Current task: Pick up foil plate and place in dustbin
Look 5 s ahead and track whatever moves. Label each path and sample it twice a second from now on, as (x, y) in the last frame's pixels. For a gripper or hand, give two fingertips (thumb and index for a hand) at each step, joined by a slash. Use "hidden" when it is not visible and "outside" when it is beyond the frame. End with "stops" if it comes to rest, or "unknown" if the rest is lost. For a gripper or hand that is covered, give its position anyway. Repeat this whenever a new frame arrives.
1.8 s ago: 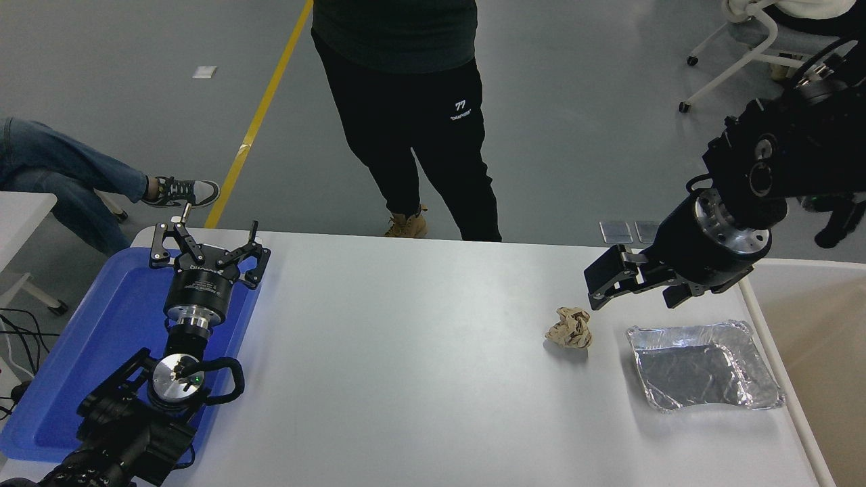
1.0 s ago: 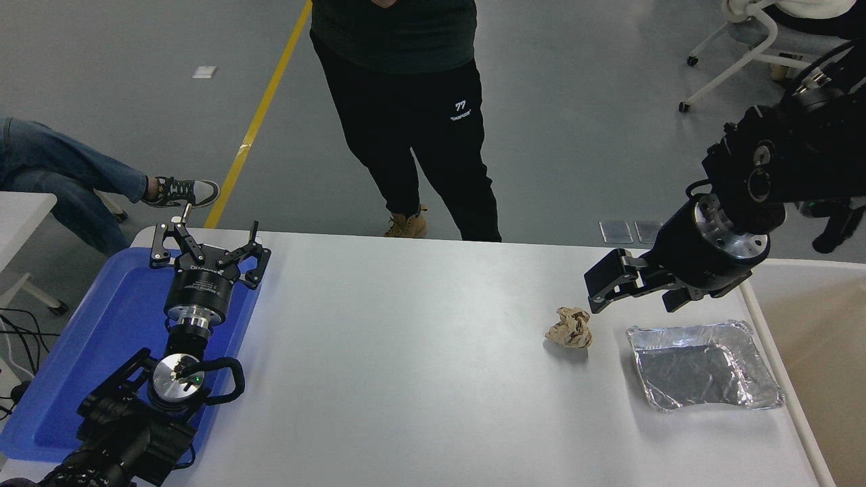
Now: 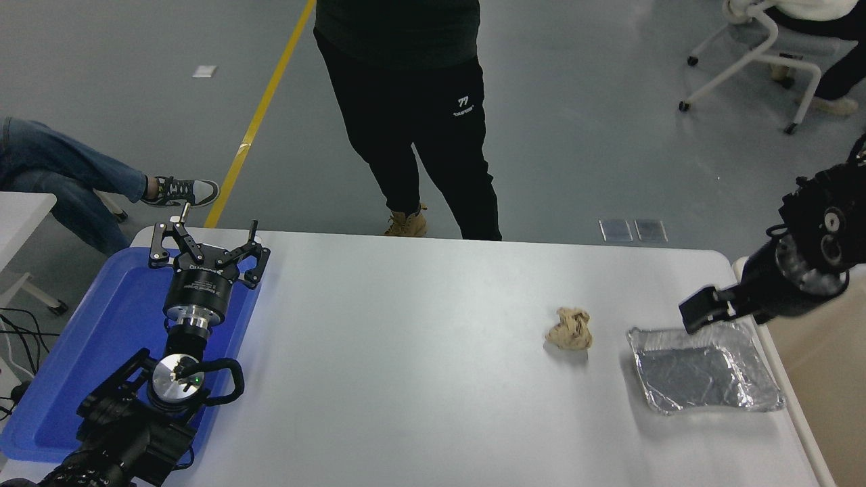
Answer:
silver foil tray: (702, 367) (702, 367) (702, 367) (702, 367) (702, 366) (702, 363) (697, 354) (697, 342) (711, 348) (722, 321) (731, 286)
robot's right gripper: (693, 325)/(758, 317) (728, 324)/(789, 316) (744, 348)/(804, 340) (751, 363)/(809, 353) (747, 370)/(790, 363) (760, 370)/(762, 369) (750, 364)/(750, 364) (761, 342)/(761, 342) (777, 343)/(777, 343) (794, 326)/(794, 326) (818, 276)/(818, 276)

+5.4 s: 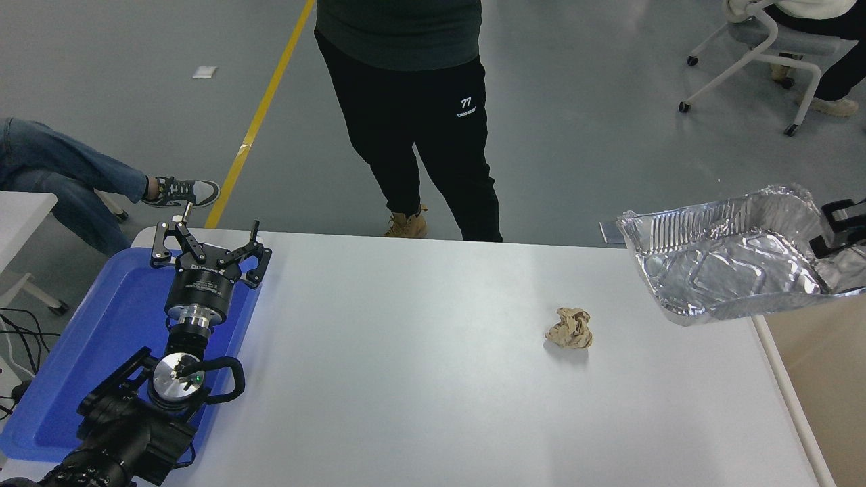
silver foil tray: (733, 256) (741, 254) (799, 263) (840, 300) (850, 334) (854, 360) (843, 353) hidden hidden hidden hidden
robot's right gripper: (825, 249)/(825, 249) (832, 249)/(832, 249) outside outside outside outside outside outside outside (824, 292)/outside (794, 298)/(862, 293)

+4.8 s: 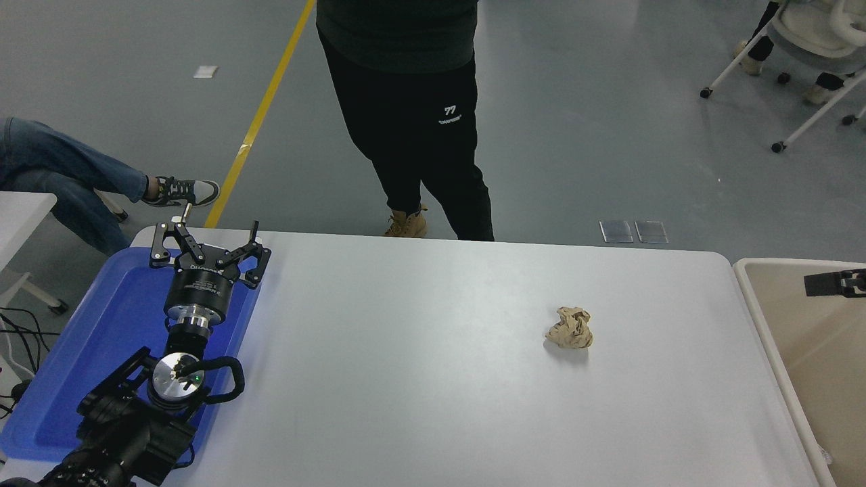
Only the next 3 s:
human hand on the right: outside outside outside (458, 123)/(464, 129) (479, 122)/(486, 129) (443, 105)/(449, 112) (489, 118)/(497, 123)
robot's right gripper: (808, 289)/outside (772, 315)/(839, 309) (736, 307)/(800, 300) (692, 278)/(757, 269) (620, 268)/(686, 263) (598, 277)/(666, 271) (622, 287)/(695, 282)

